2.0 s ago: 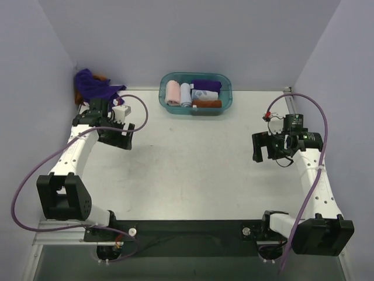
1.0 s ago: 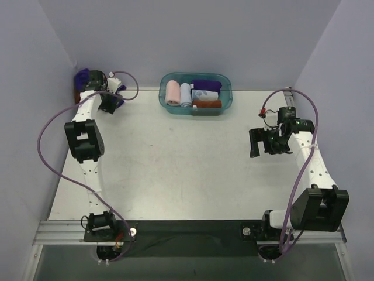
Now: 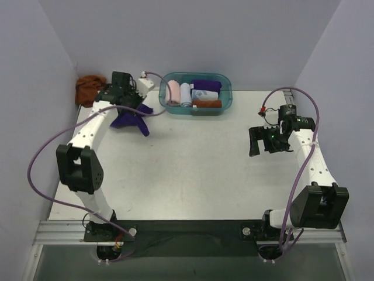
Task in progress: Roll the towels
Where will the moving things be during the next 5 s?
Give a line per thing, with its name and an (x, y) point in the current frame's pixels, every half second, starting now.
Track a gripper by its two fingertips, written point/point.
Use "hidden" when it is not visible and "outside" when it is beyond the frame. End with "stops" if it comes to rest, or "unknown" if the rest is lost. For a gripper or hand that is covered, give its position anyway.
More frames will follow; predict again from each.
purple towel: (131, 117) (176, 154) (188, 167) (188, 167) (188, 165) (192, 164) (190, 168) (164, 175) stops
robot's left gripper: (137, 109)/(137, 109) (176, 158)/(179, 164) (165, 151)/(172, 157) (177, 154)/(183, 160) (178, 159)/(178, 159) (145, 150)/(145, 150) (125, 162)/(125, 162) (115, 160)/(121, 164) (144, 150)/(151, 154) (150, 153)/(157, 156) (155, 158)/(155, 158)
robot's right gripper: (250, 155)/(270, 152) (247, 156)/(266, 154) (223, 159)/(235, 158) (201, 166)/(211, 168) (202, 170)/(203, 170) (228, 157)/(229, 157) (233, 158)/(234, 157) (228, 185)/(235, 176) (213, 189)/(218, 177) (207, 188)/(208, 183) (210, 187)/(211, 186)

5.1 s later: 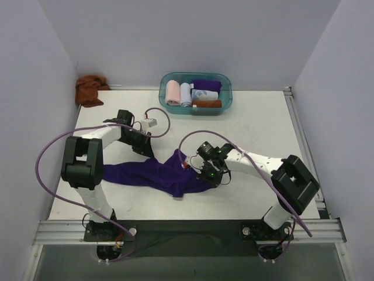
purple towel: (164, 175) (163, 154) (174, 130) (181, 159) (183, 155) (183, 153) (181, 154) (178, 156) (175, 159) stops
robot's left gripper: (154, 156)/(154, 156) (122, 118)/(122, 118) (102, 108)/(102, 108) (99, 122)/(99, 122) (121, 130)/(121, 130) (114, 125)/(122, 123) (133, 161)/(135, 161) (129, 174)/(130, 174) (120, 159)/(125, 161) (126, 155)/(133, 158) (127, 159)/(134, 162)
robot's right gripper: (212, 185)/(212, 184) (235, 157)/(236, 156) (257, 140)/(258, 138) (269, 152)/(271, 150) (249, 132)/(253, 130) (249, 133)/(255, 131) (241, 160)/(244, 159) (242, 182)/(244, 181) (246, 144)/(251, 142) (232, 136)/(239, 135) (227, 137)/(232, 136)

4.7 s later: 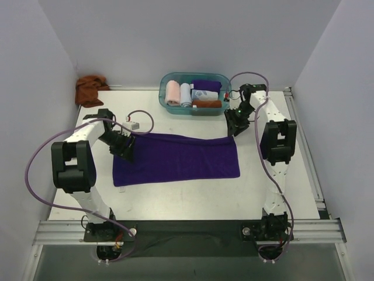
purple towel: (175, 159) (175, 159) (175, 159) (175, 159) (175, 159) (175, 159) (175, 159) (178, 156) (182, 152) stops
robot's left gripper: (127, 159)/(133, 162) (127, 159)/(134, 162) (128, 159)/(134, 162) (128, 159)/(134, 162) (126, 158)/(133, 160) (127, 158)/(134, 159) (127, 158)/(134, 159) (127, 158)/(134, 160) (127, 159)/(134, 160) (127, 162)/(130, 163) (124, 178)/(125, 179)
robot's right gripper: (229, 136)/(234, 136) (227, 138)/(231, 137) (228, 137)/(232, 136) (230, 131)/(231, 131) (232, 118)/(238, 117) (226, 129)/(234, 129) (227, 133)/(231, 133) (228, 132)/(229, 132) (229, 119)/(244, 120) (236, 141)/(241, 139) (239, 167)/(241, 166)

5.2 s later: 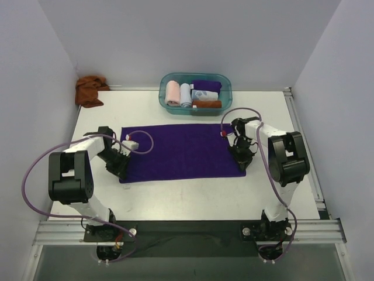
robot's left gripper: (123, 178)/(125, 179) (123, 178)/(124, 179) (120, 146)/(130, 151) (122, 121)/(129, 122) (127, 124)/(134, 126) (129, 125)/(136, 126) (132, 125)/(135, 126) (132, 127)/(136, 127) (132, 123)/(132, 123) (127, 118)/(127, 118) (121, 141)/(121, 141)
robot's right gripper: (241, 171)/(243, 170) (247, 182)/(251, 178) (236, 147)/(253, 140) (244, 131)/(251, 130) (241, 132)/(248, 132) (242, 135)/(245, 135) (243, 135)/(244, 135) (243, 133)/(244, 133) (242, 130)/(244, 130) (243, 126)/(244, 126) (248, 144)/(249, 144)

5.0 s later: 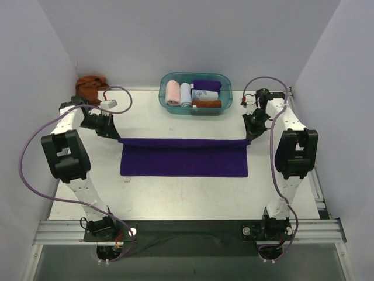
robot's left gripper: (120, 138)/(120, 138) (122, 157)/(122, 157) (118, 153)/(118, 153) (120, 165)/(120, 165) (120, 166)/(120, 166) (117, 169)/(120, 170) (124, 161)/(126, 163) (124, 164)/(127, 166) (126, 162)/(130, 164) stops
robot's right gripper: (248, 141)/(249, 141) (246, 157)/(247, 157) (249, 154)/(251, 154) (247, 168)/(248, 168) (247, 167)/(248, 167) (250, 170)/(256, 168) (236, 162)/(239, 161) (243, 178)/(248, 175) (246, 156)/(253, 156) (242, 159)/(249, 160) (250, 153)/(251, 153)

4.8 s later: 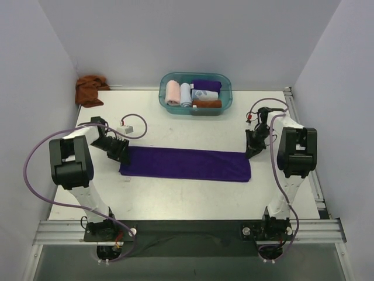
purple towel: (186, 164) (186, 163) (186, 162) (193, 161) (199, 160) (202, 160) (202, 160) (197, 160) (189, 160) (187, 160) (186, 160)
robot's left gripper: (127, 163)/(130, 164) (128, 163)/(131, 164) (127, 163)/(132, 164) (124, 153)/(129, 154) (124, 151)/(129, 153) (125, 151)/(129, 153) (125, 151)/(130, 152) (126, 157)/(135, 158) (126, 154)/(137, 155) stops
robot's right gripper: (246, 158)/(248, 158) (243, 153)/(255, 155) (243, 162)/(253, 163) (249, 164)/(253, 164) (258, 158)/(268, 158) (257, 158)/(266, 159) (262, 156)/(264, 156) (232, 153)/(234, 153) (207, 154)/(208, 154) (199, 155)/(200, 155) (195, 157)/(196, 157)

